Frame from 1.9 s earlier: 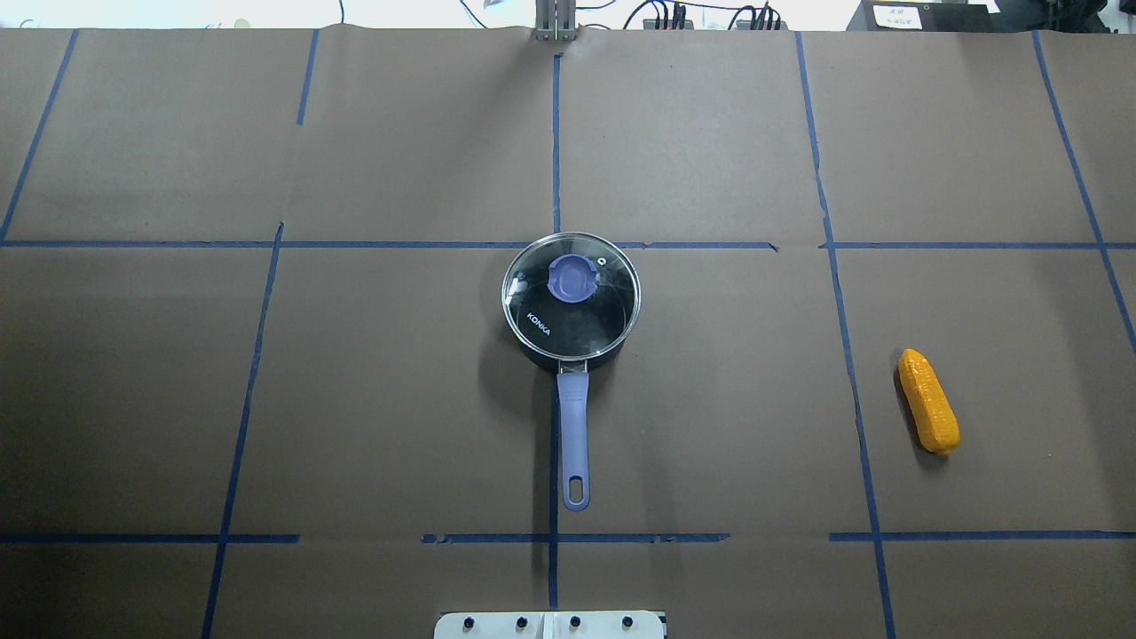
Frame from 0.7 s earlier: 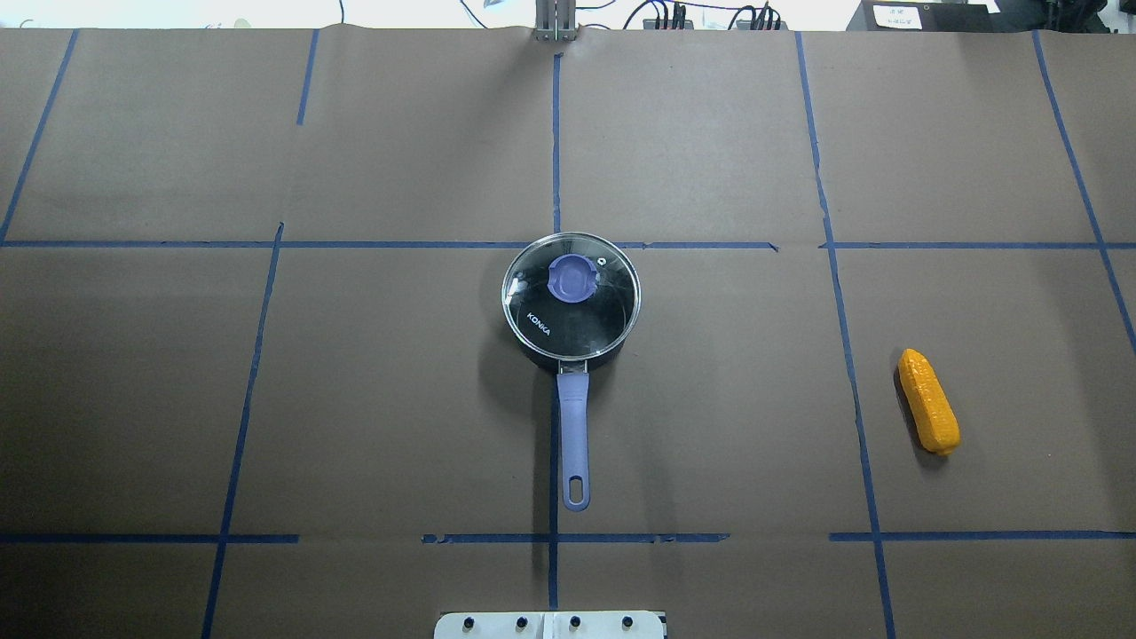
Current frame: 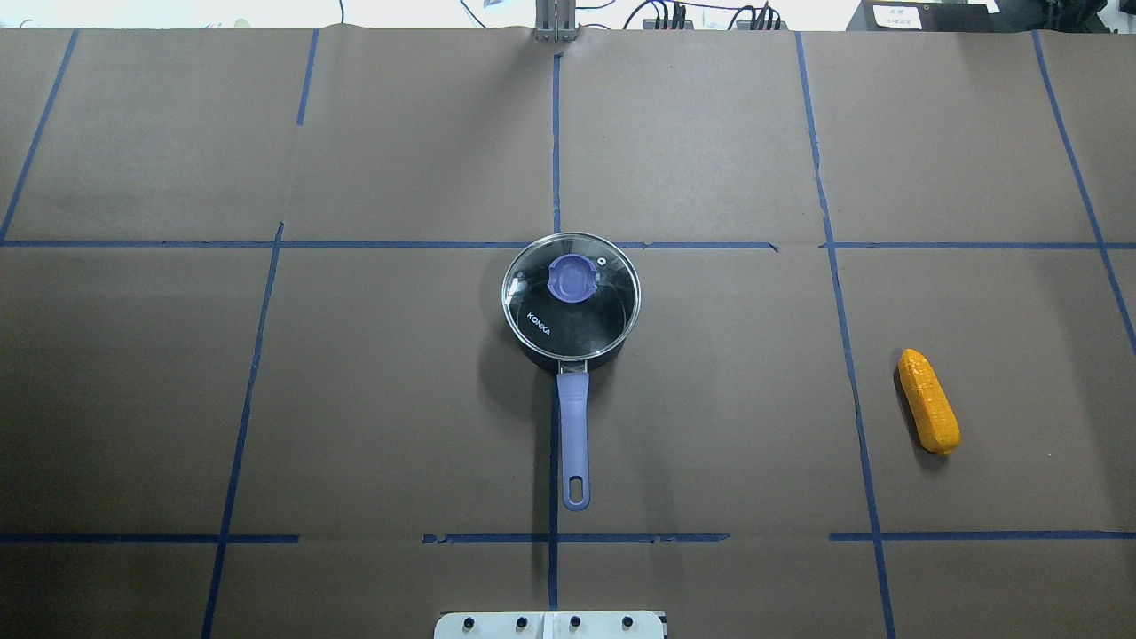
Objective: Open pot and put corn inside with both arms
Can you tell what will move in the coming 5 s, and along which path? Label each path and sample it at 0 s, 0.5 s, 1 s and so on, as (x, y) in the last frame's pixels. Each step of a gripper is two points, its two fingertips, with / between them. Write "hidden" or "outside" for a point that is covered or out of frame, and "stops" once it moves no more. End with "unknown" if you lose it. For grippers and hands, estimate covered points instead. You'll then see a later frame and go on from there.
glass lid with blue knob: (572, 295) (572, 295) (572, 295) (572, 295) (572, 295) (572, 295) (572, 295) (572, 295) (575, 293) (578, 291) (537, 288)
robot's left gripper: outside (56, 269)/(143, 274) (300, 310)/(388, 308) (461, 290)/(541, 285) (521, 292)/(598, 285) (532, 292)/(606, 285) (532, 289)/(605, 282) (536, 288)/(606, 281) (544, 292)/(604, 286) (555, 287)/(601, 282) (504, 280)/(553, 275)

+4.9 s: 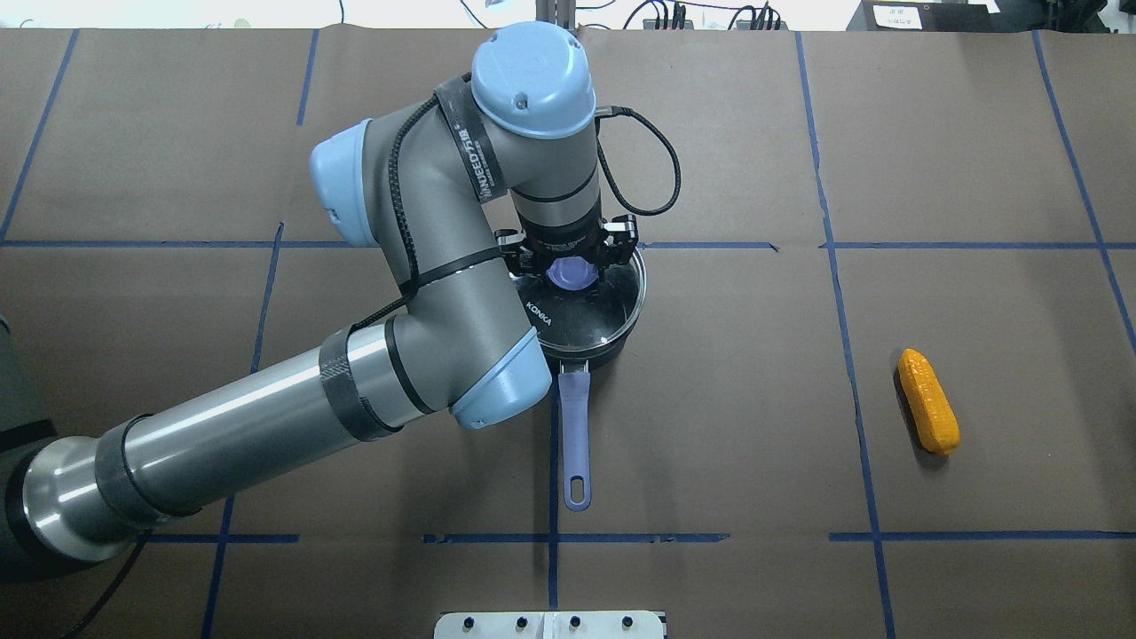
glass lid with blue knob: (573, 288) (445, 290) (362, 302) (371, 315) (373, 330) (369, 340) stops
robot's left gripper: (530, 279)/(579, 273) (401, 282)/(450, 280) (332, 301)/(378, 302) (346, 319)/(389, 316) (351, 331)/(393, 327) (342, 338)/(384, 335) (329, 336)/(394, 331) (330, 331)/(398, 325) (326, 319)/(394, 310) (321, 309)/(389, 300) (316, 300)/(385, 290)
robot's right gripper: outside outside outside (1049, 233)/(1111, 247) (965, 246)/(1027, 261) (916, 262)/(979, 277) (904, 271)/(967, 285) (876, 302)/(939, 313) (892, 346)/(957, 355) (898, 381)/(964, 388) (897, 396)/(959, 402)

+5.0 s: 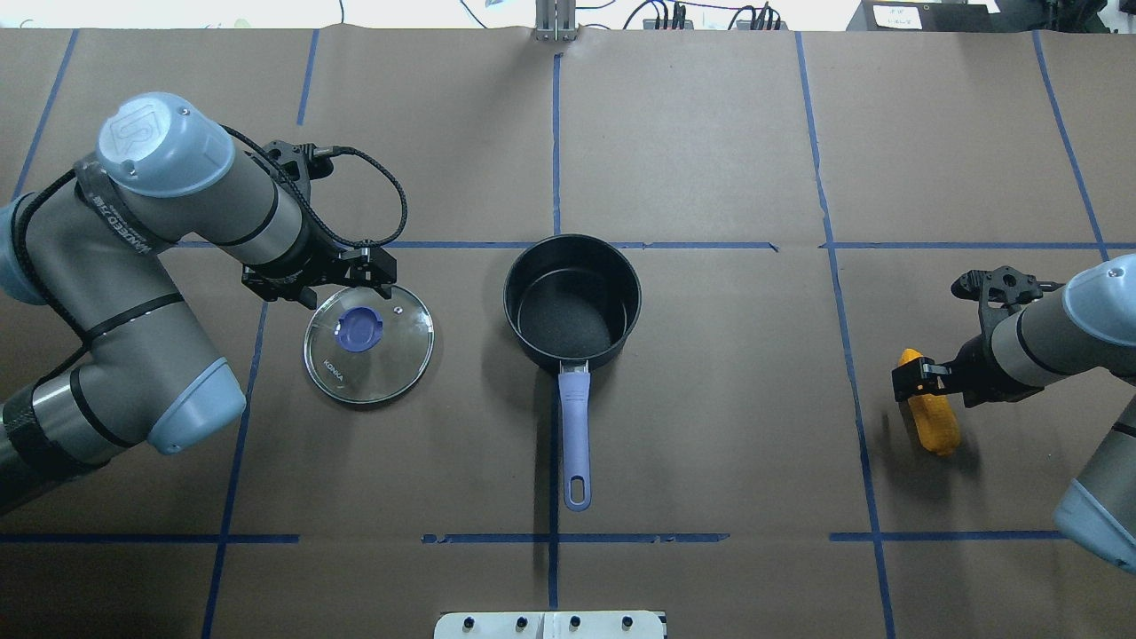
yellow corn cob: (928, 401) (923, 397) (914, 383) (853, 334) (735, 274) (630, 276) (584, 297) (573, 306) stops
robot's left gripper: (316, 299)/(385, 290) (287, 286)/(359, 272) (223, 265)/(302, 258) (122, 240)/(202, 244) outside/(80, 232) outside outside outside outside outside outside
robot's right gripper: (898, 396)/(959, 402) (908, 399)/(935, 401) (897, 385)/(924, 387) (833, 325)/(861, 328) (721, 266)/(751, 270) (612, 264)/(641, 269) (568, 282)/(596, 288) (556, 287)/(592, 293) (527, 275)/(595, 289) (521, 259)/(592, 274) (577, 215)/(652, 230)

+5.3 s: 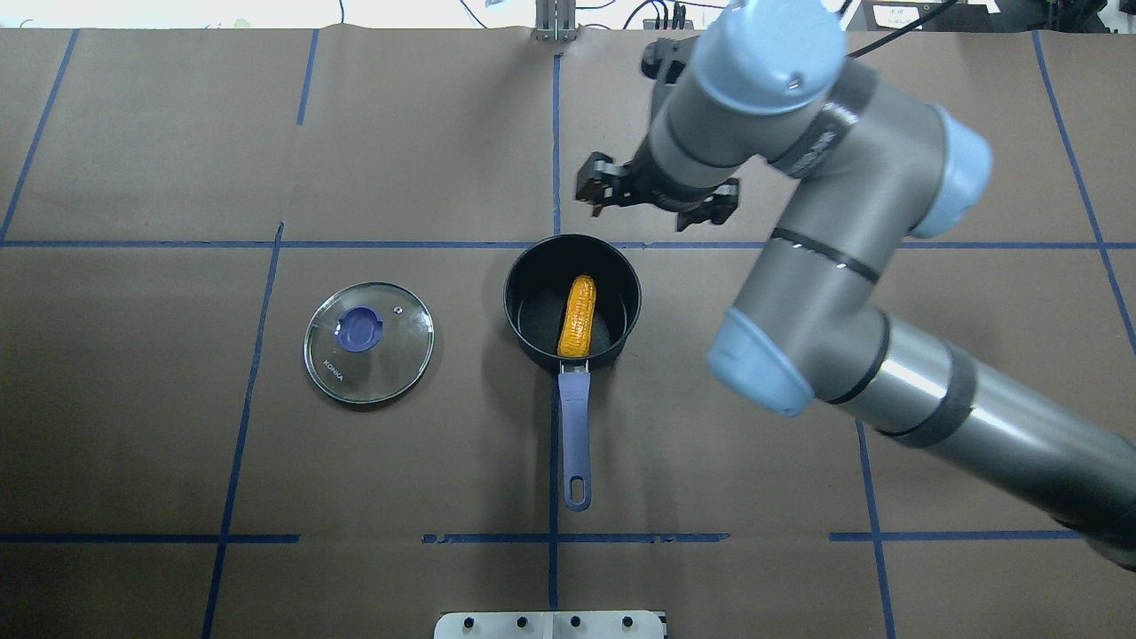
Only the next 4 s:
robot's right gripper: (656, 194)/(731, 202) (802, 162)/(874, 160) (921, 169)/(989, 159) (1064, 191)/(1128, 178) outside outside outside outside outside

